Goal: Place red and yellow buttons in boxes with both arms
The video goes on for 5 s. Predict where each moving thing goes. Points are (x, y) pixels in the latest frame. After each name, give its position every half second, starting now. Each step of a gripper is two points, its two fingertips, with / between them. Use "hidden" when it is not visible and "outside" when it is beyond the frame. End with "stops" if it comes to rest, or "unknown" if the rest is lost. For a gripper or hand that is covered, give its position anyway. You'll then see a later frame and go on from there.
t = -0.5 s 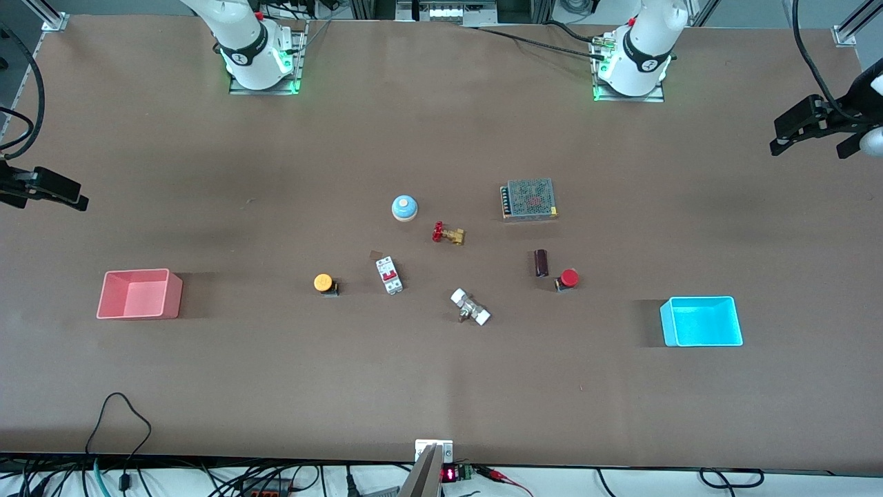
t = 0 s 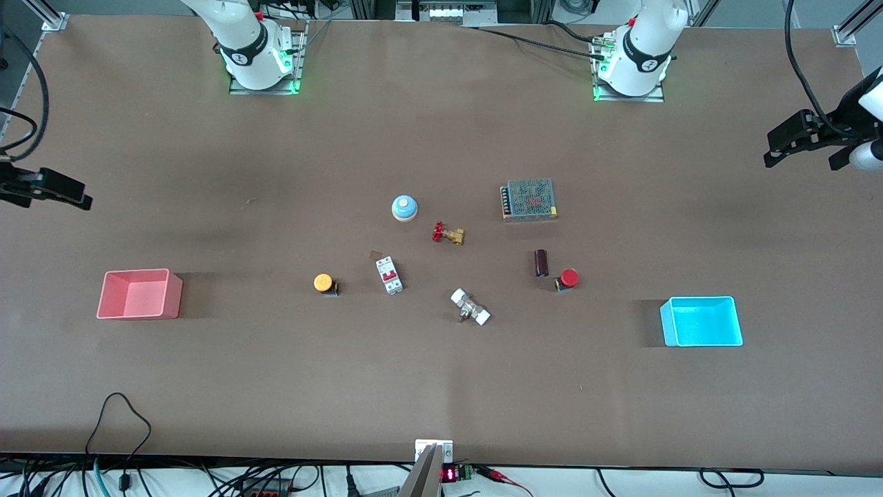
robot's left gripper: (767, 163)/(827, 166) (743, 169)/(801, 174) (679, 195)/(731, 201) (632, 234)/(679, 239) (595, 258)/(639, 258) (564, 268)/(603, 266) (552, 272)/(588, 268) (554, 272)/(581, 269) (557, 275)/(580, 273) stops
robot's right gripper: (32, 203)/(87, 205) (104, 243)/(153, 242) (207, 277)/(250, 270) (266, 283)/(306, 276) (290, 282)/(328, 277) (295, 282)/(333, 280) (299, 286)/(335, 286) (308, 285)/(338, 285) (315, 285)/(333, 285) (271, 300)/(289, 302) (157, 306)/(177, 310)

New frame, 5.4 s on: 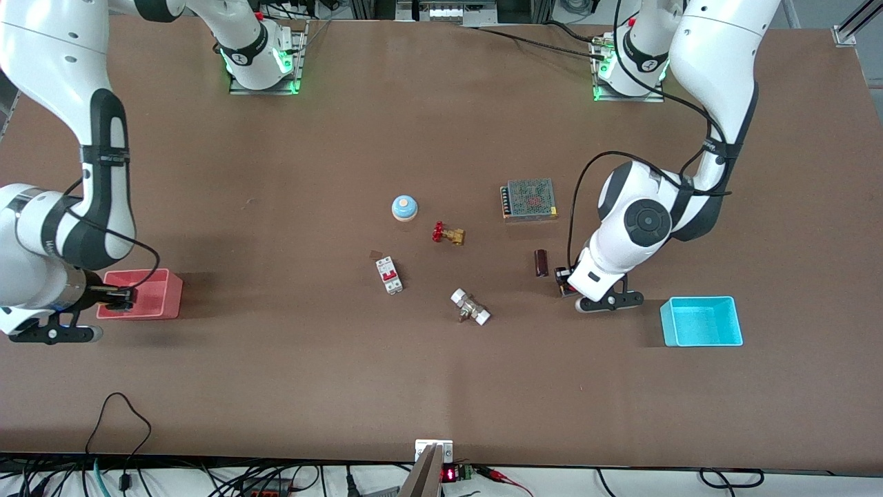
red push button: (571, 286) (623, 295) (675, 304) (708, 313) (709, 316) (700, 316) stops
robot's left gripper: (565, 285)/(582, 283) (614, 291)/(631, 289) (670, 301)/(688, 301) (705, 310)/(724, 311) (705, 313)/(722, 314) (695, 315)/(713, 316) (691, 320)/(729, 322) (715, 306)/(759, 306) (748, 264)/(799, 266) (762, 219)/(820, 222) (757, 186)/(817, 191)
robot's right gripper: (108, 298)/(128, 298) (109, 289)/(129, 289) (121, 291)/(140, 291) (128, 290)/(146, 291) (133, 294)/(151, 294) (133, 295)/(157, 296) (107, 300)/(146, 302) (78, 289)/(122, 287) (89, 265)/(135, 260) (67, 241)/(118, 236) (43, 220)/(97, 219)

